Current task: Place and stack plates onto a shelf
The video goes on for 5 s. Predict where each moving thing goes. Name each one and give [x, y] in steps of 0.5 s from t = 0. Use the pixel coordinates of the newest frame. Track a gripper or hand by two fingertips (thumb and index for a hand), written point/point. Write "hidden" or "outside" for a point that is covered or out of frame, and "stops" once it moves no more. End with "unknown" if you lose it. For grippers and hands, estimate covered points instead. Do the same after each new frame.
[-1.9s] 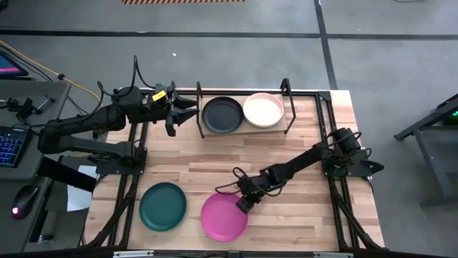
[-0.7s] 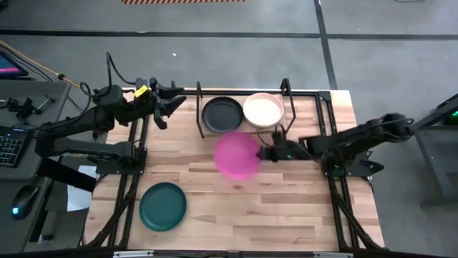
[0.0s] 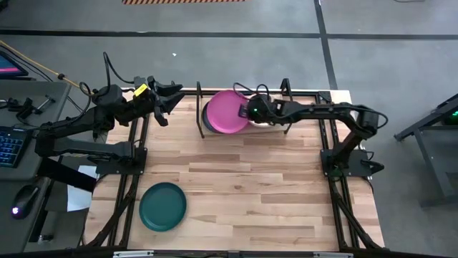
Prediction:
teal plate: [162, 206] [162, 206] [162, 206] [162, 206] [162, 206] [162, 206] [162, 206] [162, 208] [168, 209] [177, 210] [209, 185]
robot's left gripper: [183, 85]/[185, 92] [182, 85]/[185, 91] [182, 85]/[185, 92] [183, 88]/[186, 94] [188, 96]/[189, 103] [193, 131]/[193, 136] [177, 175]/[178, 181] [174, 183]/[173, 189] [174, 184]/[173, 190] [175, 189]/[175, 190] [199, 167]/[199, 167]
robot's right gripper: [248, 115]/[248, 115] [243, 114]/[243, 114] [235, 114]/[242, 116] [252, 133]/[259, 129] [259, 135]/[262, 130] [259, 133]/[262, 127] [259, 133]/[263, 127] [260, 136]/[264, 129] stops

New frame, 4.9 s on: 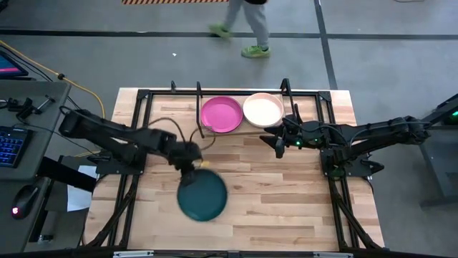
teal plate: [202, 195] [238, 143] [244, 104] [243, 98] [244, 101] [245, 101] [238, 103] [227, 107] [222, 111] stops
robot's left gripper: [195, 173]/[195, 173] [224, 134]/[224, 134] [222, 100]/[222, 100] [220, 97]/[220, 97] [222, 100]/[222, 100] [221, 98]/[223, 99] [198, 75]/[201, 77] [184, 77]/[185, 80] stops
robot's right gripper: [261, 137]/[264, 130] [280, 121]/[284, 114] [281, 121]/[286, 114] [272, 113]/[279, 112] [261, 107]/[267, 108] [264, 106]/[265, 106] [265, 102]/[265, 102] [248, 103]/[248, 103] [240, 108]/[241, 108] [238, 112]/[244, 112] [251, 112]/[259, 108]

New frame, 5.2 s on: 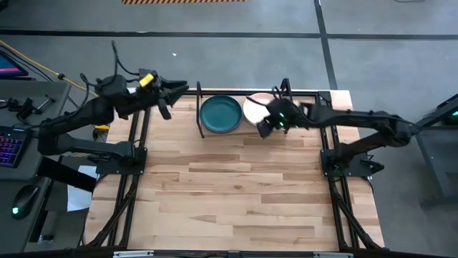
robot's left gripper: [187, 81]/[188, 85] [201, 104]/[202, 108] [199, 123]/[199, 123] [184, 129]/[184, 129] [184, 131]/[184, 131] [184, 131]/[184, 131] [181, 131]/[181, 131] [181, 135]/[181, 135] stops
robot's right gripper: [257, 123]/[264, 118] [261, 126]/[263, 121] [261, 126]/[263, 120] [261, 128]/[262, 123] [270, 141]/[270, 136] [285, 146]/[285, 146] [292, 148]/[292, 148] [289, 152]/[289, 152] stops

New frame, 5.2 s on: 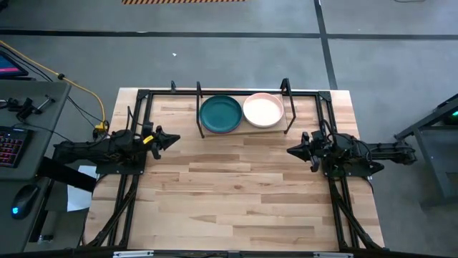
human hand: outside outside outside outside outside outside outside outside [27, 224]/[43, 220] [27, 218]/[46, 214] [25, 205]/[51, 203]
robot's left gripper: [180, 137]/[180, 137] [180, 137]/[180, 137] [181, 146]/[181, 146] stops

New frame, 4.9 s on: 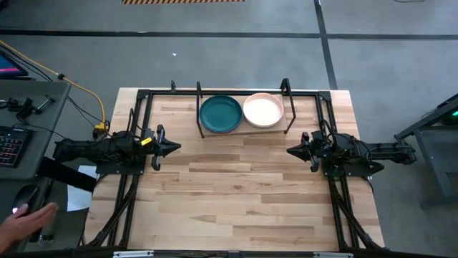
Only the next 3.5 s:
human hand: [26, 206]/[53, 204] [20, 204]/[42, 198] [14, 203]/[31, 192] [10, 202]/[24, 188] stops

